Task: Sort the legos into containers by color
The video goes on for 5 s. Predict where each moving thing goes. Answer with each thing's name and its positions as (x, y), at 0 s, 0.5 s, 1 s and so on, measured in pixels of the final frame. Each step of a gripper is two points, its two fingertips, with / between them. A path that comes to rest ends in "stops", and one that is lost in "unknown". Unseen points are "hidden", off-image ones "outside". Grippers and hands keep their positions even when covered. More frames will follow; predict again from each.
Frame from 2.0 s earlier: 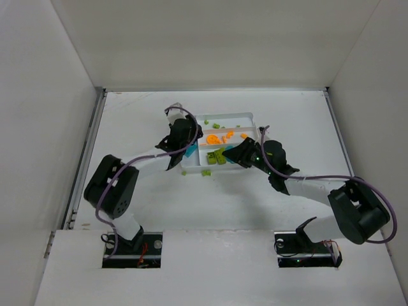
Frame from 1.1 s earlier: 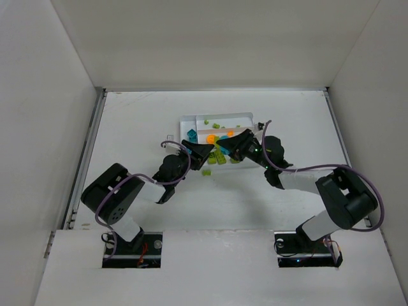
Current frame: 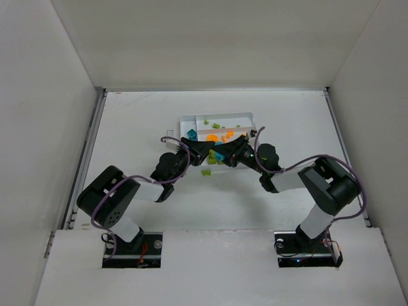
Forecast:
rounded teal lego: (219, 151) (215, 149) (215, 149) (215, 149) (210, 139) (202, 121) (193, 119) (190, 122) stops
oblong lime green lego: (212, 151) (209, 149) (208, 149) (208, 149) (196, 148) (177, 146) (177, 154) (177, 156) (190, 157) (210, 156) hidden
robot's left gripper: (212, 146)/(214, 142) (206, 144)/(208, 140) (207, 144)/(208, 140) (207, 145)/(208, 141) (195, 143)/(196, 140) (173, 137)/(175, 135) (173, 148)/(176, 145) (173, 150)/(176, 148) (178, 153)/(182, 150) (220, 146)/(226, 146) (245, 147)/(252, 148)
robot's right gripper: (212, 147)/(212, 152) (213, 146)/(212, 155) (213, 149)/(213, 153) (213, 149)/(213, 153) (218, 146)/(218, 149) (202, 126)/(205, 129) (192, 123)/(198, 125) (186, 123)/(194, 125) (193, 126)/(203, 127) (250, 134)/(257, 137) (272, 134)/(281, 140)

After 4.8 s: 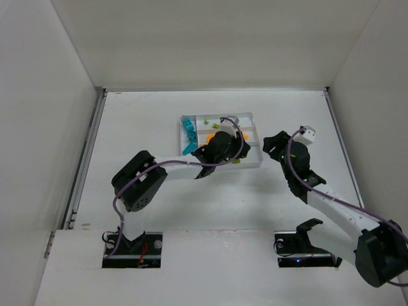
robot's left gripper: (243, 146)/(249, 147) (245, 146)/(254, 148) (216, 149)/(220, 150) (181, 177)/(189, 177) (178, 175)/(187, 175) (184, 170)/(188, 170) (184, 172)/(188, 172) (182, 167)/(186, 167) (179, 165)/(183, 165) (176, 164)/(180, 163) (175, 163)/(179, 162)
robot's right gripper: (266, 138)/(276, 143) (271, 135)/(280, 141) (253, 144)/(255, 144) (219, 176)/(222, 175) (213, 185)/(221, 184) (209, 183)/(218, 181) (204, 172)/(215, 171) (203, 171)/(215, 170) (200, 174)/(213, 172) (200, 171)/(209, 170) (202, 172)/(208, 171)

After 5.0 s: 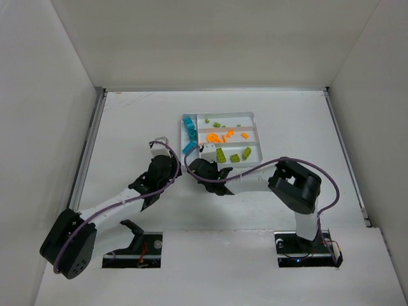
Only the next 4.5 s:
robot's left gripper: (175, 163)/(179, 162) (176, 163)/(180, 162) (184, 166)/(188, 166) (192, 158)/(196, 157) (210, 128)/(214, 127) (216, 114)/(220, 114) (212, 116)/(226, 116) (186, 129)/(209, 128) (141, 162)/(163, 151) (137, 170)/(158, 157)
robot's right gripper: (202, 172)/(208, 171) (206, 159)/(213, 158) (229, 120)/(236, 121) (229, 114)/(240, 117) (252, 130)/(255, 131) (245, 156)/(249, 157) (247, 155)/(253, 157) (251, 152)/(269, 157) (276, 154)/(295, 163) (283, 155)/(302, 166)

